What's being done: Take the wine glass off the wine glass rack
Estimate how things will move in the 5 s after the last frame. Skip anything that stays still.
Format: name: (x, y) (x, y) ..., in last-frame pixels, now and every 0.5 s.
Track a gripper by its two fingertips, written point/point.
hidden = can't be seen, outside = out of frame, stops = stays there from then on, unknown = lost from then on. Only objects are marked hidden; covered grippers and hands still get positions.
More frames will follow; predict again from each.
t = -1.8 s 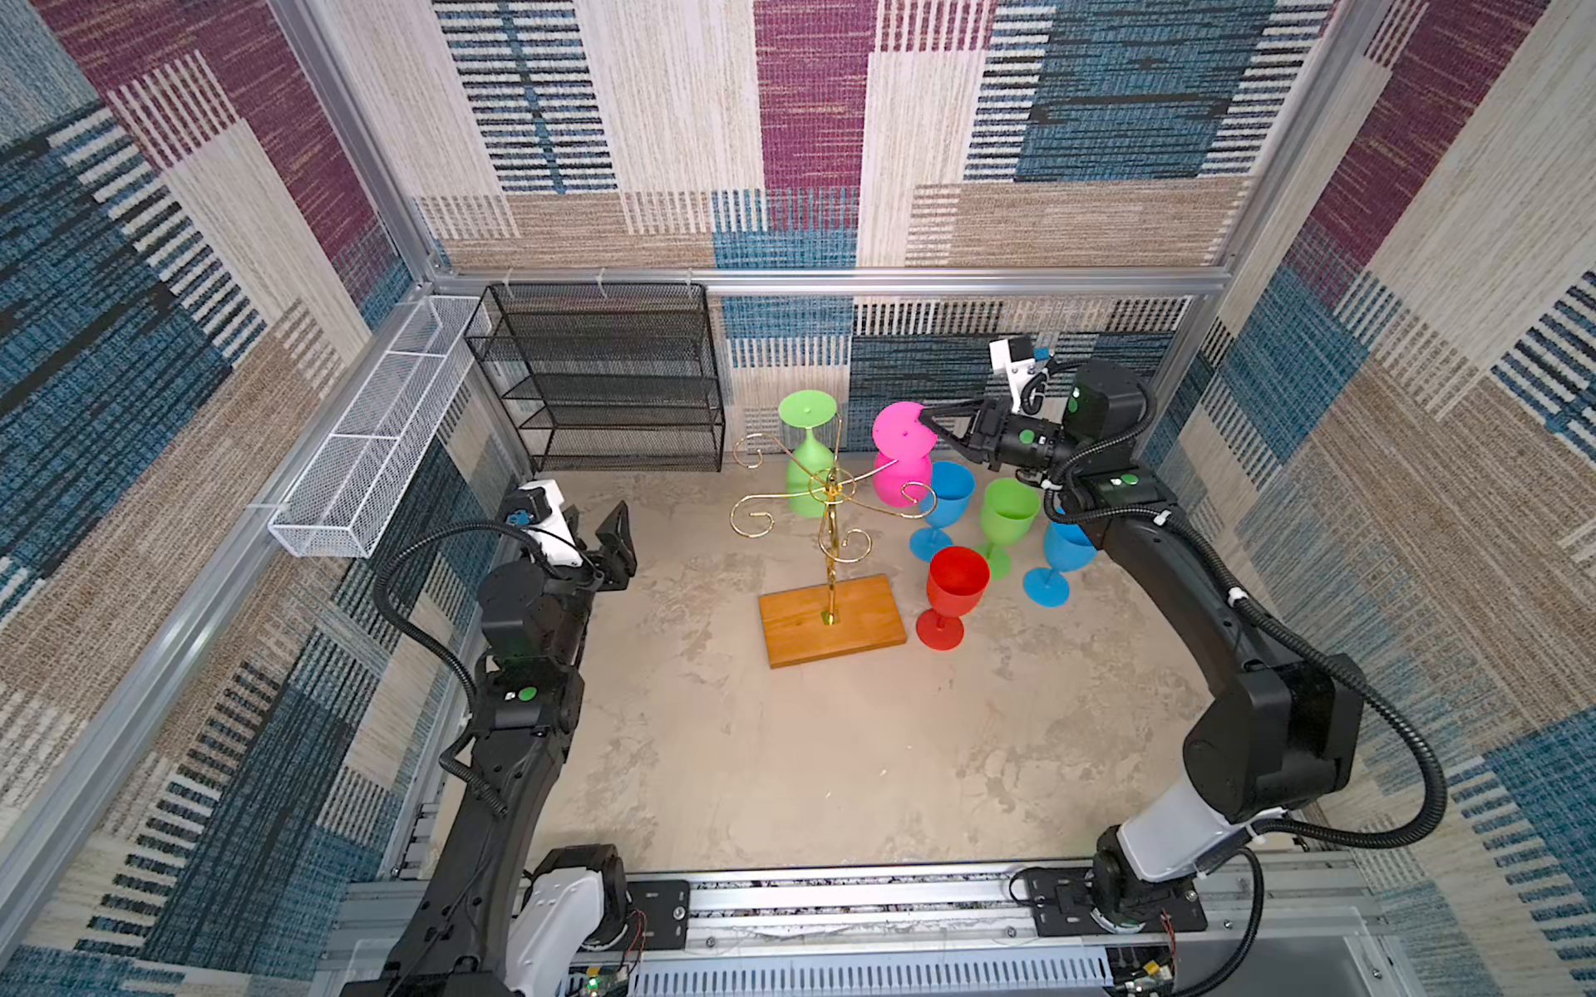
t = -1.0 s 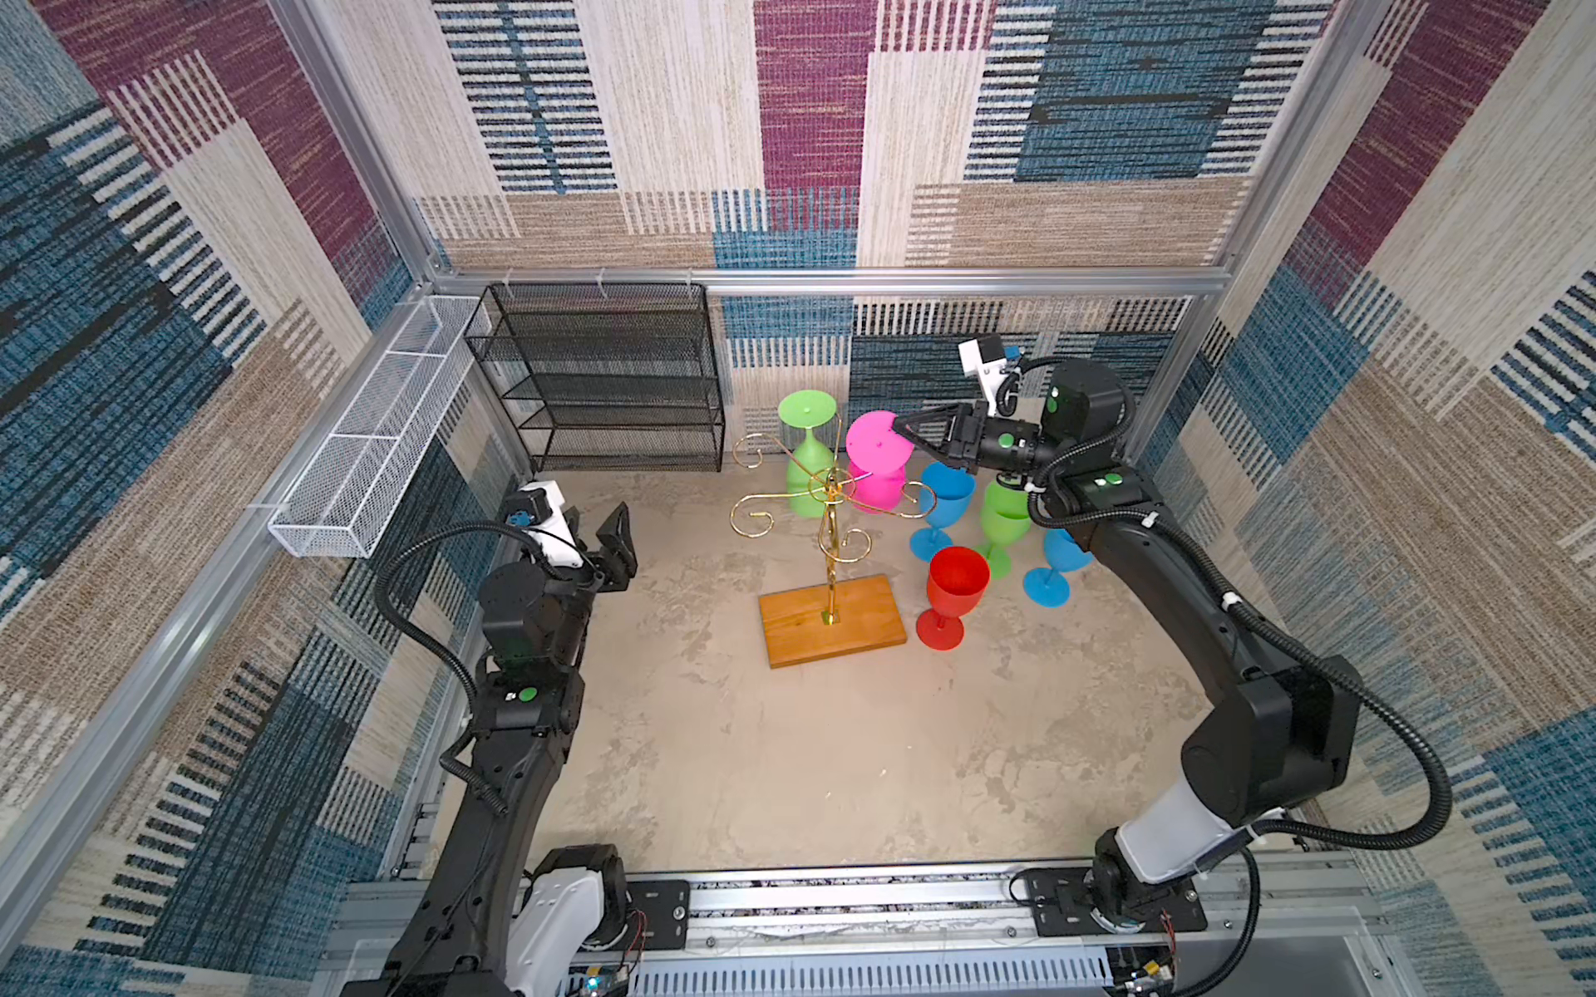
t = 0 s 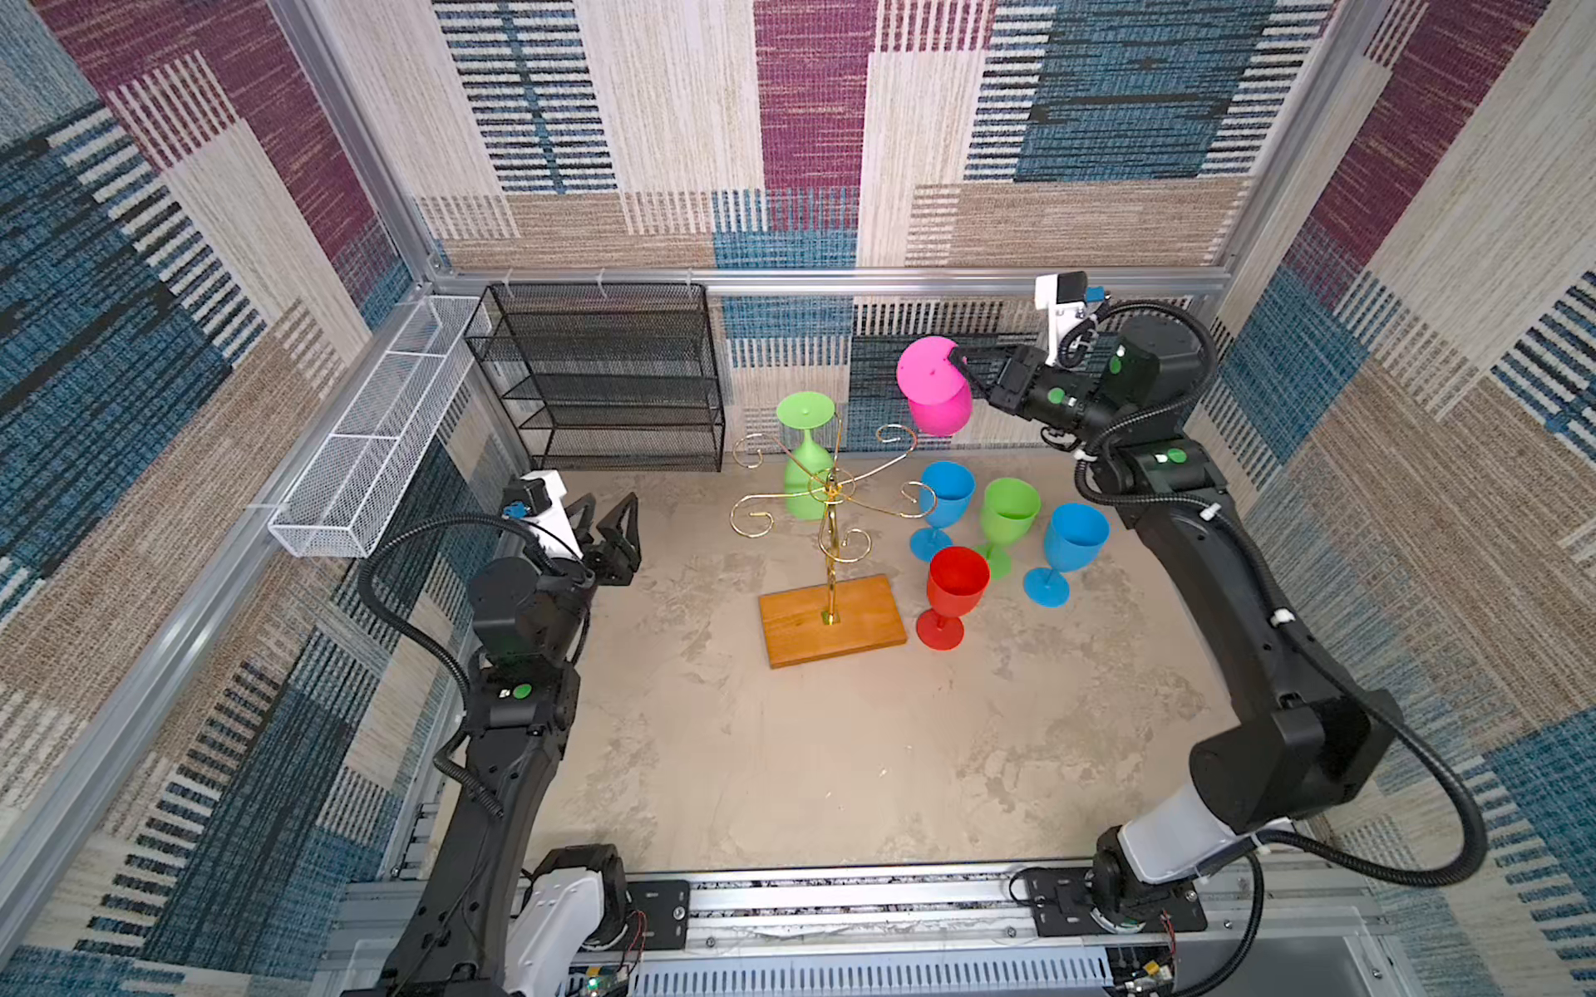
pink wine glass: (935, 386) (952, 397) (924, 421) (904, 419) (869, 415) (862, 420) (864, 426) (860, 425) (863, 418) (890, 422) (904, 446)
robot's left gripper: (593, 497)/(634, 496) (775, 450)/(788, 473) (866, 435)/(874, 460) (889, 444)/(893, 460) (874, 442)/(874, 443) (844, 412)/(844, 412) (841, 418)/(840, 418) (839, 421)/(838, 420) (835, 414)/(834, 413) (817, 419)/(814, 422) (780, 425)/(799, 451)
robot's right gripper: (951, 353)/(953, 354) (992, 376)/(993, 375) (944, 415)/(945, 413) (914, 429)/(915, 427) (919, 446)/(945, 408) (919, 486)/(970, 425) (873, 463)/(918, 395) (844, 461)/(885, 395) (846, 457)/(880, 400) (868, 447)/(904, 400) (893, 473)/(926, 433)

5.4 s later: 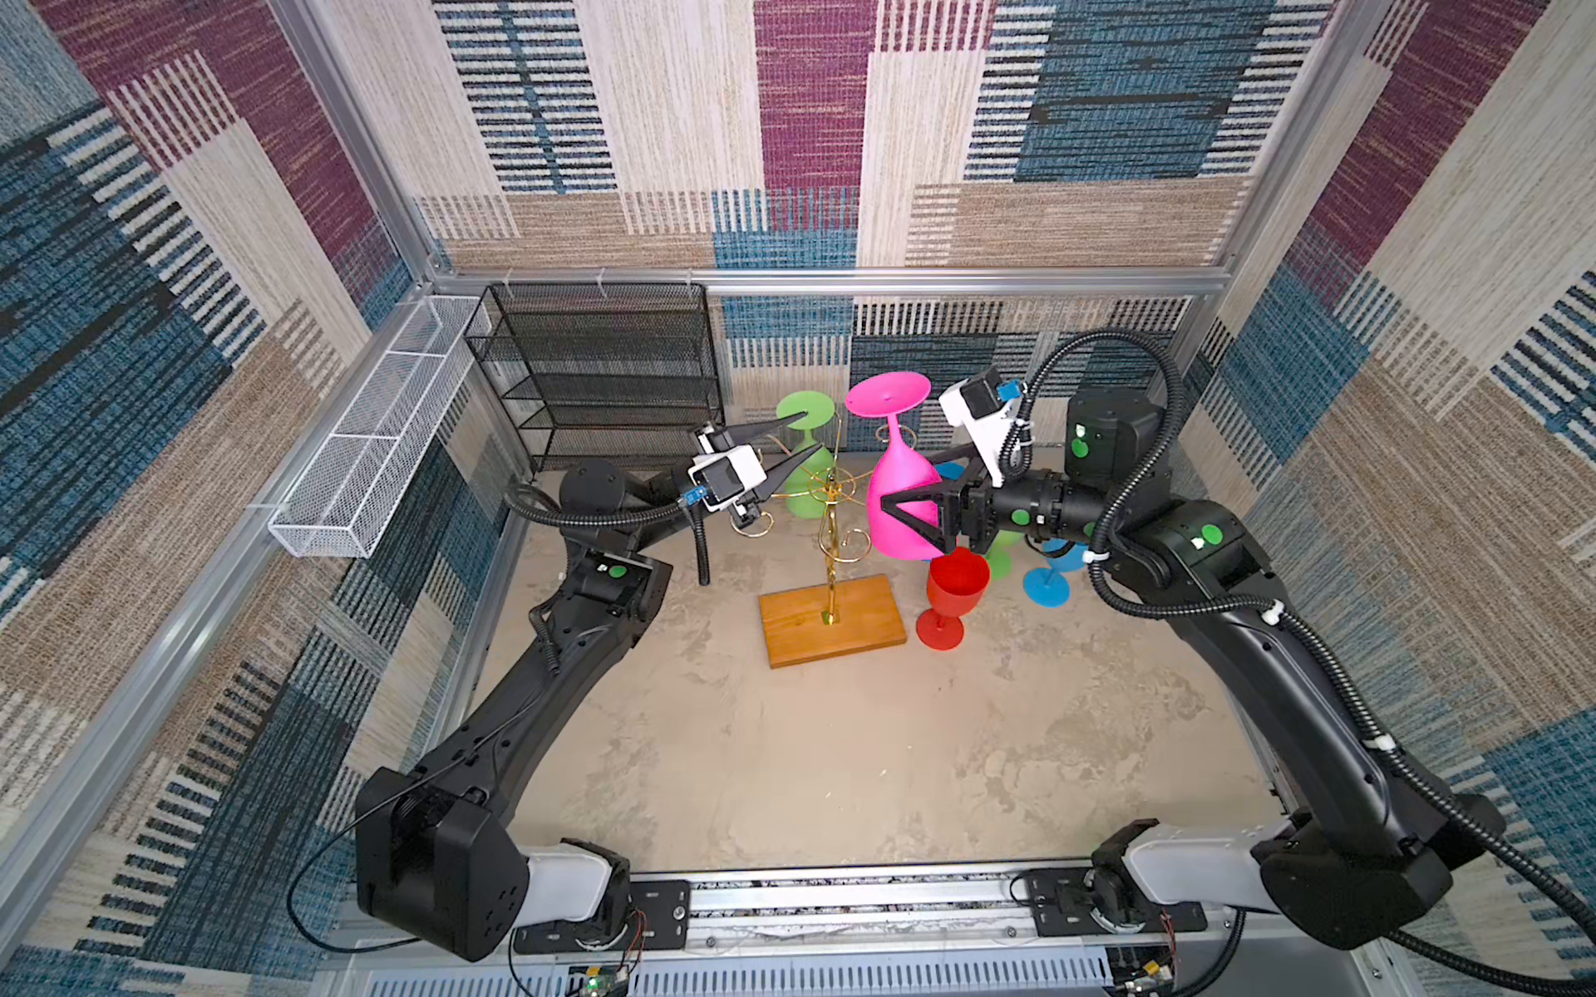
pink wine glass: (900, 476) (893, 491) (890, 491) (890, 491) (893, 490) (906, 477) (894, 457) (878, 453) (880, 459) (905, 434) (879, 549)
robot's left gripper: (804, 414)/(819, 443) (823, 417)/(835, 446) (839, 405)/(849, 435) (853, 406)/(860, 430) (859, 417)/(860, 420) (847, 397)/(848, 400) (796, 413)/(798, 415) (776, 424)/(778, 425) (782, 431)/(784, 433) (740, 427)/(776, 448) (606, 446)/(655, 449)
robot's right gripper: (883, 501)/(912, 470) (874, 518)/(898, 490) (872, 518)/(895, 491) (870, 518)/(892, 491) (871, 517)/(893, 491) (884, 495)/(912, 464) (978, 452)/(1017, 422) (960, 488)/(994, 470) (929, 461)/(936, 458) (956, 440)/(959, 439) (948, 498)/(950, 496)

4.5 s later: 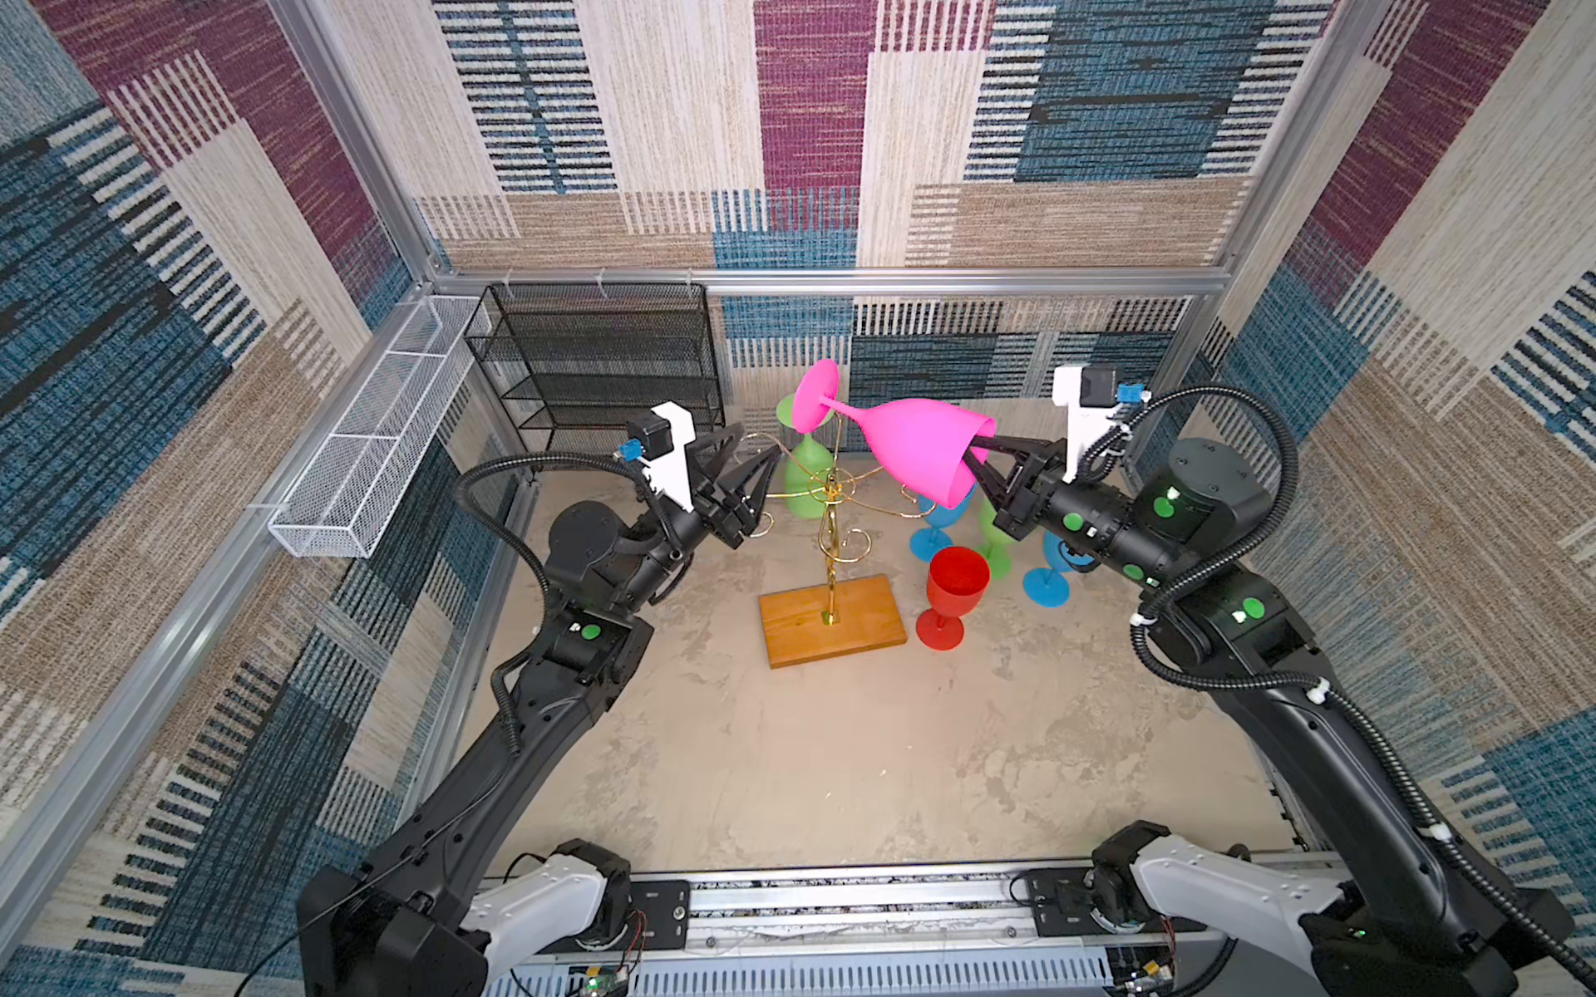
pink wine glass: (905, 434) (879, 549) (878, 649) (904, 692) (914, 683) (924, 674) stops
robot's left gripper: (740, 427)/(776, 448) (606, 446)/(655, 449) (568, 485)/(615, 479) (565, 502)/(611, 494) (566, 505)/(612, 499) (566, 506)/(612, 499) (567, 507)/(612, 500) (566, 503)/(612, 496) (604, 410)/(636, 405) (713, 383)/(734, 375) (764, 385)/(784, 379)
robot's right gripper: (956, 440)/(959, 439) (948, 498)/(950, 496) (903, 653)/(905, 651) (966, 686)/(969, 685) (973, 680)/(976, 679) (967, 661)/(971, 661) (949, 654)/(974, 650) (962, 584)/(1017, 581) (962, 528)/(1017, 530) (957, 525)/(1007, 523) (963, 536)/(1014, 532)

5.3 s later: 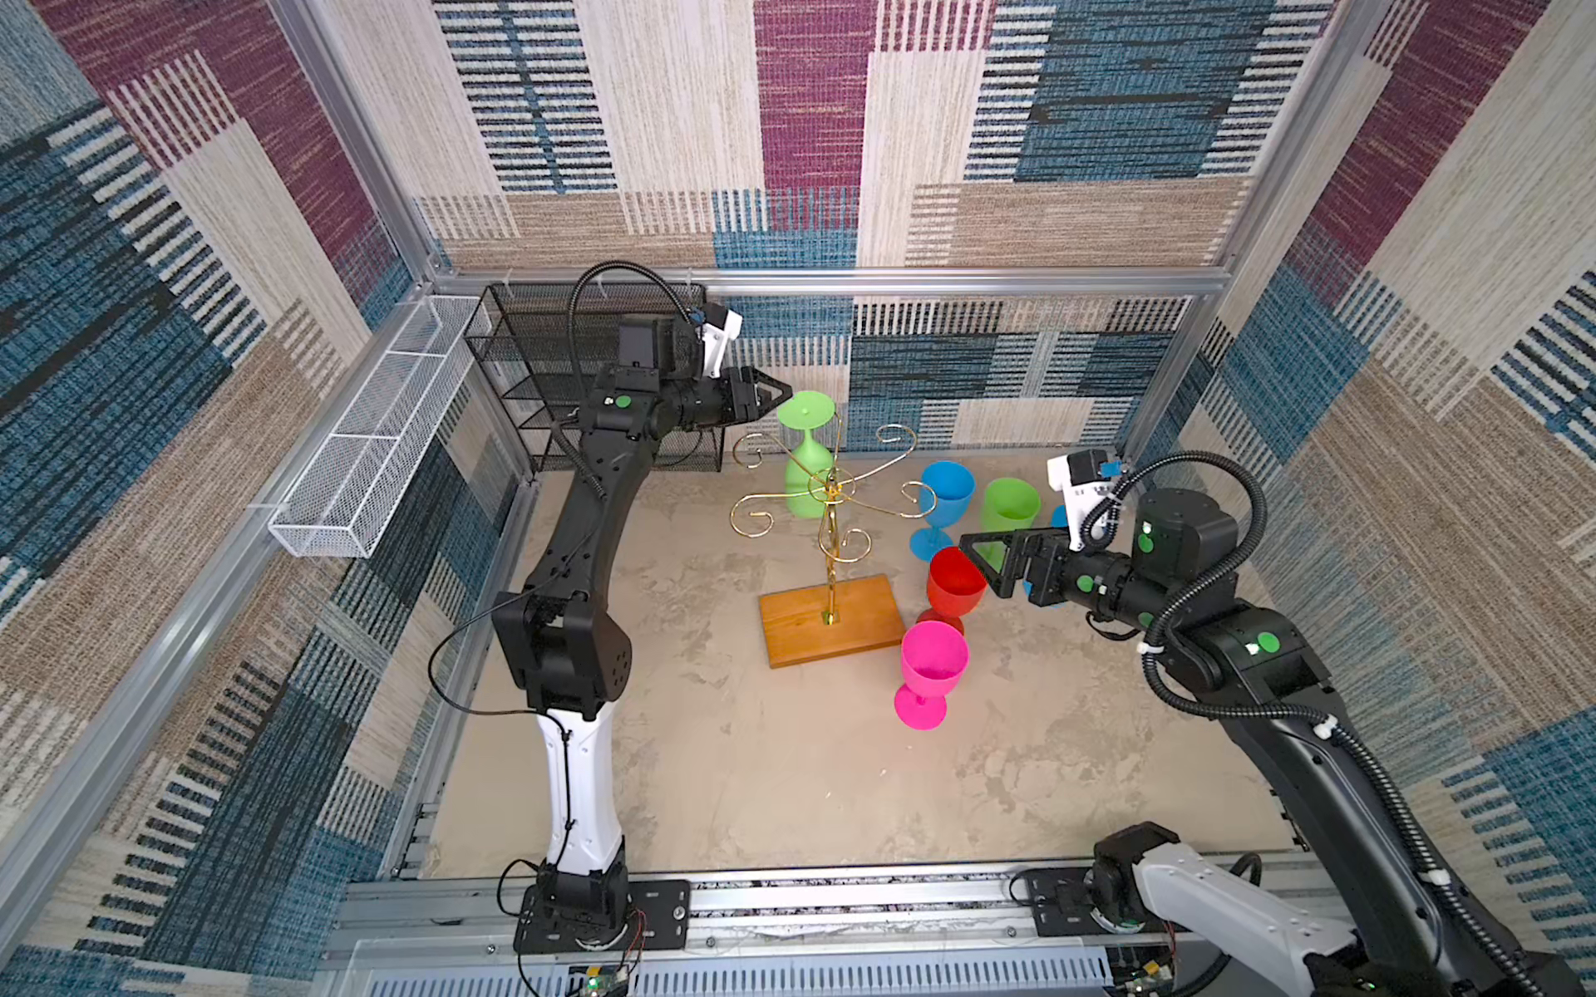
green wine glass: (810, 456) (808, 456) (808, 454) (808, 463) (808, 464) (808, 464) (807, 461) (801, 448) (801, 434) (806, 424) (812, 419)
robot's left gripper: (772, 396)/(792, 391) (782, 403)/(795, 401) (788, 397)/(792, 396) (782, 398)/(798, 396) (782, 406)/(798, 404) (790, 410)/(800, 409) (796, 402)/(797, 402) (793, 395)/(794, 395) (796, 389)/(797, 389) (796, 375)/(797, 374) (802, 371)/(802, 371)

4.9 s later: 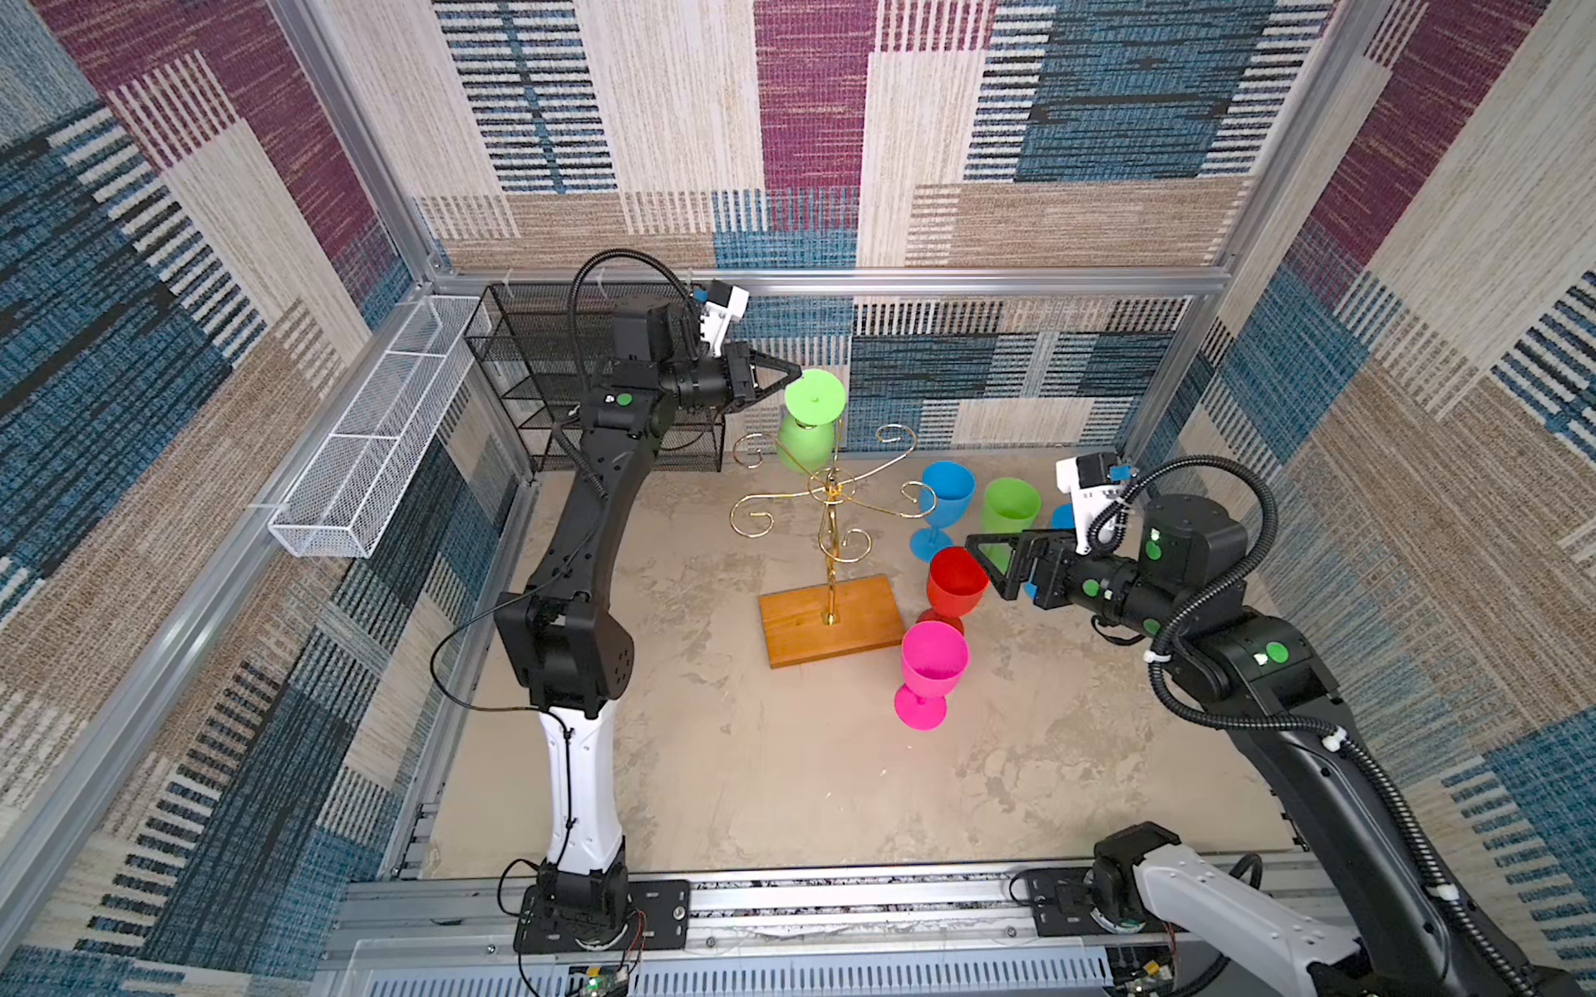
green wine glass: (810, 419) (818, 421) (815, 424) (809, 429) (818, 420) (828, 427) (824, 433) (813, 437) (804, 439) (794, 440) (770, 428)
robot's left gripper: (800, 371)/(800, 371) (810, 373)/(810, 373) (807, 378)/(807, 378) (803, 384)/(804, 384) (807, 372)/(808, 372) (818, 379)/(819, 378) (814, 386)/(814, 386) (796, 388)/(796, 387) (793, 391)/(794, 391) (784, 395)/(784, 395) (753, 380)/(754, 380)

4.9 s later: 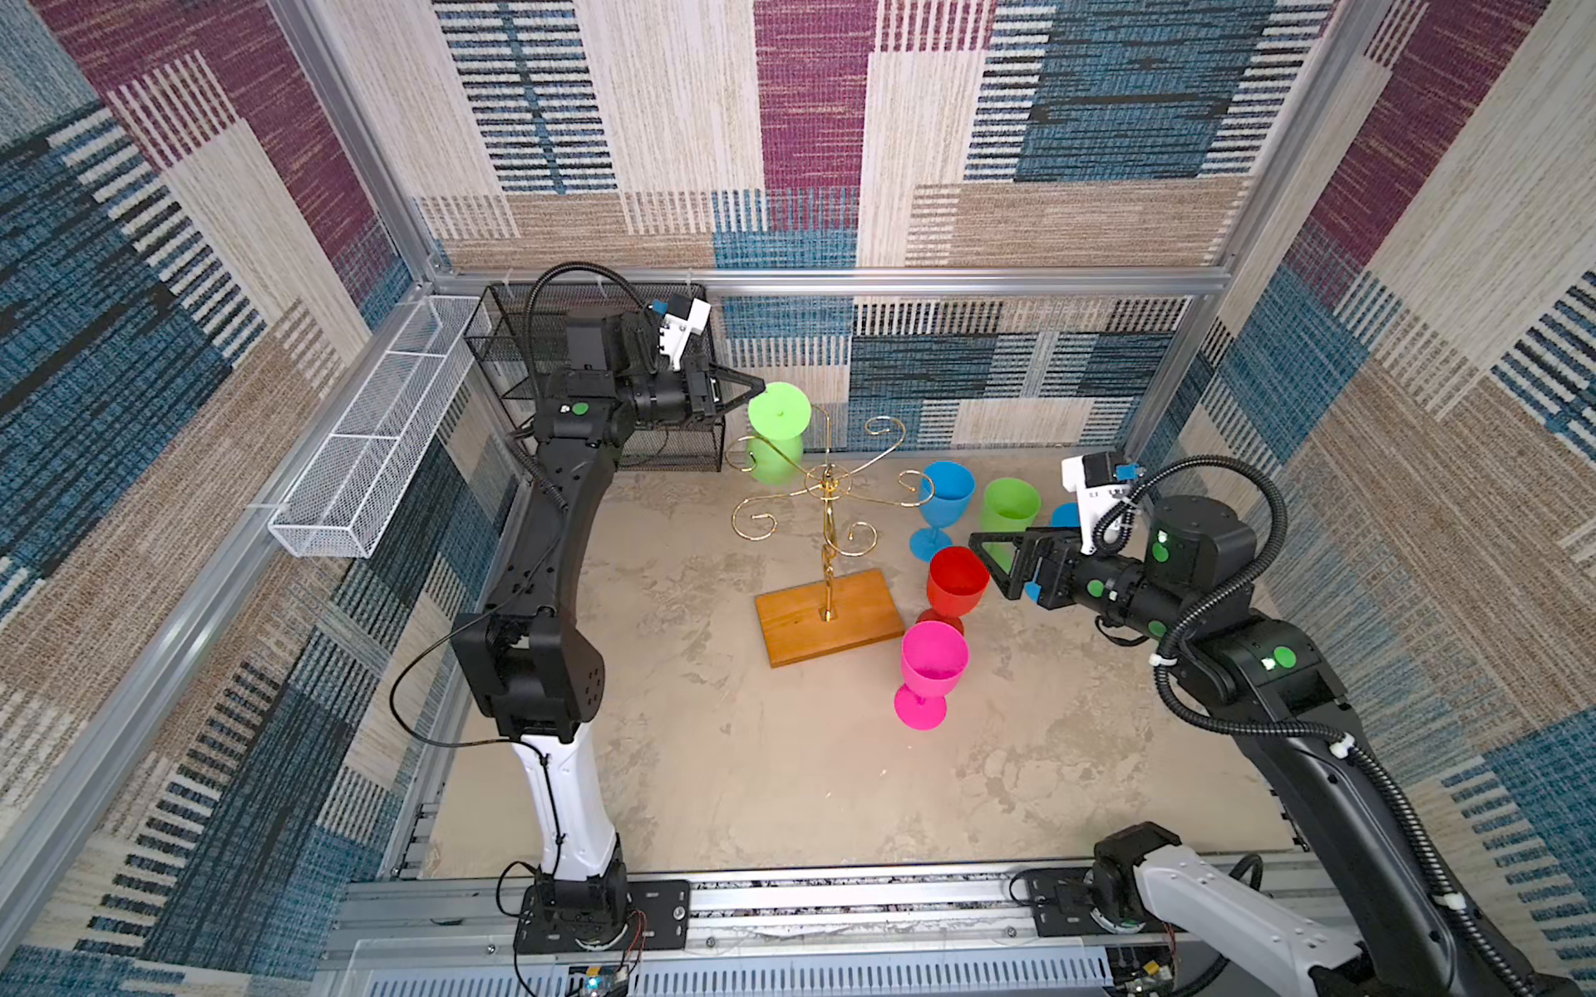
green wine glass: (778, 434) (736, 406) (721, 359) (744, 349) (767, 339) (785, 332) (784, 333) (784, 333) (784, 334) (795, 336) (828, 336)
robot's left gripper: (762, 386)/(762, 385) (715, 359)/(715, 359) (688, 313)/(688, 312) (685, 276)/(685, 276) (721, 277)/(721, 276) (739, 286)/(739, 286) (741, 289)/(740, 288) (741, 289)/(740, 288) (741, 288)/(740, 287) (740, 282)/(737, 279) (711, 276)/(709, 274)
robot's right gripper: (972, 539)/(1025, 534) (973, 528)/(1027, 519) (959, 490)/(1015, 472) (909, 446)/(958, 410) (840, 444)/(888, 379) (803, 414)/(851, 341) (784, 385)/(834, 314) (767, 372)/(816, 303) (770, 377)/(808, 320) (779, 388)/(816, 335) (797, 399)/(834, 353)

